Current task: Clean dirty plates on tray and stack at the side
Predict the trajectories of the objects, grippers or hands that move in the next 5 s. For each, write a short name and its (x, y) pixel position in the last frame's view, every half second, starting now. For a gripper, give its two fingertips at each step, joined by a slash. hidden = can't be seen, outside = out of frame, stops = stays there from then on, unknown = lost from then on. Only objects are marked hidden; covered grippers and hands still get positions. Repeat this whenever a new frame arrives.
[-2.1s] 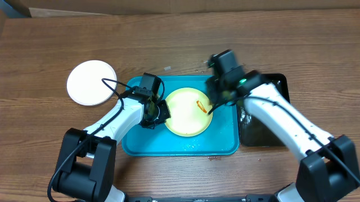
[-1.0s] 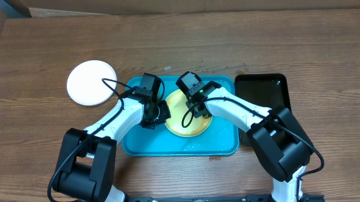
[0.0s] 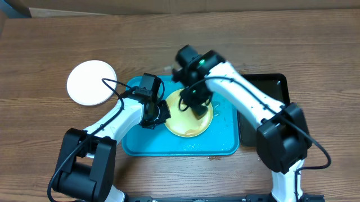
yellow plate: (188, 112) (188, 112) (188, 112) (188, 112) (188, 112) (186, 98) (204, 89) (236, 87) (265, 86) (283, 88) (285, 78)
green and yellow sponge: (199, 110) (249, 101) (267, 99) (265, 101) (263, 102) (263, 102) hidden hidden hidden hidden hidden
robot's left gripper: (164, 119)/(164, 119) (164, 120)/(165, 119) (163, 120)/(165, 119) (160, 120)/(166, 118) (164, 118)/(164, 118) (158, 103)/(158, 103) (168, 83)/(169, 83) (205, 81)/(206, 81) (233, 77)/(233, 77) (259, 78)/(259, 78) (270, 71)/(270, 71)
robot's right gripper: (194, 104)/(194, 104) (258, 87)/(258, 87) (261, 100)/(268, 101) (261, 81)/(277, 85) (287, 71)/(312, 83) (289, 72)/(314, 84) (289, 71)/(314, 83) (292, 61)/(316, 74) (310, 63)/(333, 79) stops

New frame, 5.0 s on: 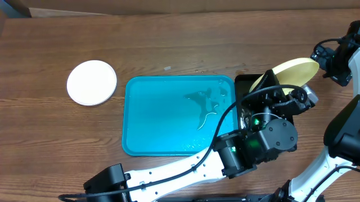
yellow plate: (285, 78) (271, 101) (231, 79) (133, 63) (86, 73) (87, 77) (92, 82) stops
robot's left gripper: (270, 71)/(270, 71) (248, 92)/(248, 92) (197, 72)/(197, 72) (107, 76)/(107, 76) (65, 87)/(65, 87) (67, 91)/(67, 91) (88, 86)/(101, 72) (95, 85)/(111, 71) (77, 93)/(98, 80) stops
robot's right gripper: (310, 63)/(333, 79) (310, 63)/(333, 79) (310, 63)/(333, 79) (310, 63)/(333, 79) (310, 63)/(333, 79) (310, 63)/(333, 79) (310, 63)/(333, 79) (310, 63)/(333, 79) (310, 63)/(333, 79) (306, 56)/(327, 72) (290, 77)/(290, 77)

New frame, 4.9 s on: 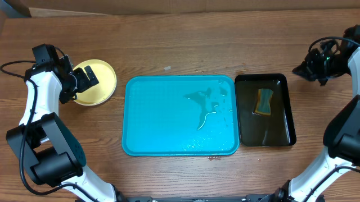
robot's right gripper: (292, 73)/(292, 73) (271, 86)/(271, 86) (254, 111)/(254, 111) (252, 122)/(252, 122) (248, 130)/(248, 130) (244, 131)/(244, 131) (243, 132)/(243, 132) (251, 97)/(251, 97) (249, 91)/(249, 91) (244, 92)/(244, 92) (238, 94)/(238, 94)

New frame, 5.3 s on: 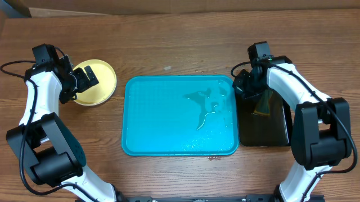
robot's right gripper: (238, 93)/(238, 93) (240, 66)/(259, 75) (240, 51)/(265, 60) (240, 51)/(266, 60) (288, 32)/(330, 32) (298, 102)/(342, 95) (274, 107)/(309, 103) (271, 109)/(303, 107) (265, 113)/(294, 112) stops

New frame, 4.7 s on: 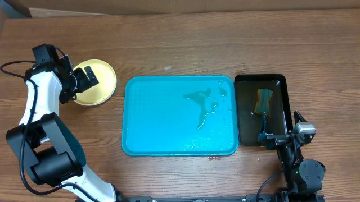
robot's left gripper: (75, 93)/(97, 80) (75, 93)/(97, 80) (81, 91)/(103, 79) (117, 58)/(147, 57) (84, 62)/(124, 64) (94, 108)/(130, 111) (88, 107)/(126, 112) (102, 109)/(135, 114) (105, 118)/(135, 119) stops

